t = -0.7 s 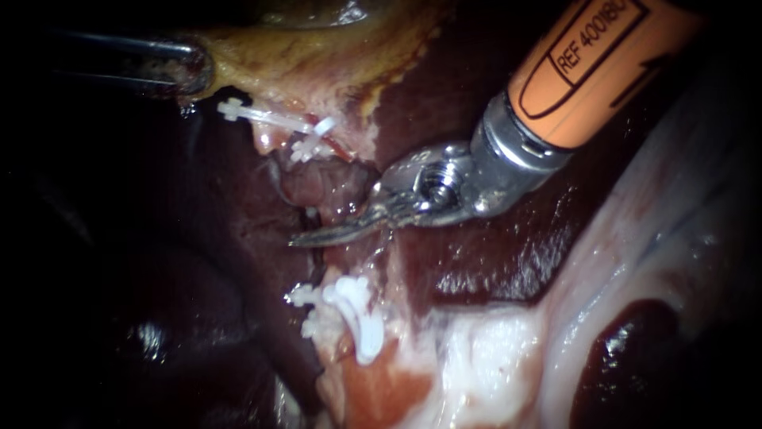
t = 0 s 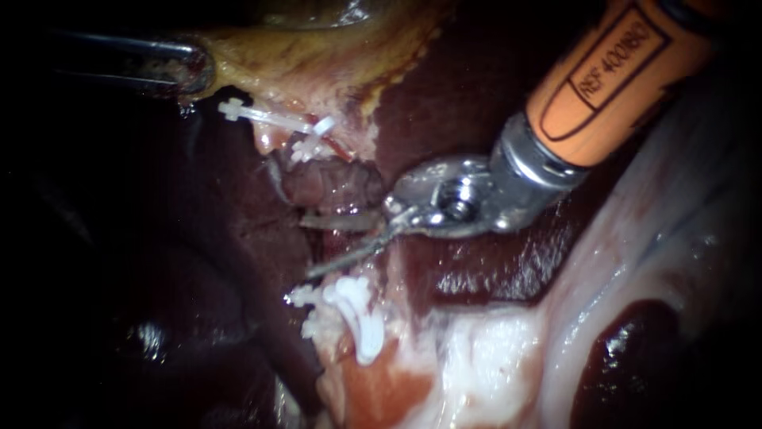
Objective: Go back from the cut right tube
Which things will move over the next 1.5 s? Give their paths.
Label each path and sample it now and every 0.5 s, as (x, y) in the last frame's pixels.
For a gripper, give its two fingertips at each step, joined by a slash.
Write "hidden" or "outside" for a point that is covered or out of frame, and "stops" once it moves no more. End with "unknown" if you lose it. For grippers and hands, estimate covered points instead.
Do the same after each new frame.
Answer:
yellow-green gallbladder: (321, 50) (321, 50) (336, 57) (345, 62)
left gripper (grasping forceps): (212, 60)/(206, 87) (211, 60)/(205, 87) (226, 69)/(221, 96) (236, 74)/(231, 101)
right gripper (curved scissors): (300, 219)/(306, 278) (398, 220)/(402, 293) (463, 208)/(469, 281) (502, 200)/(510, 274)

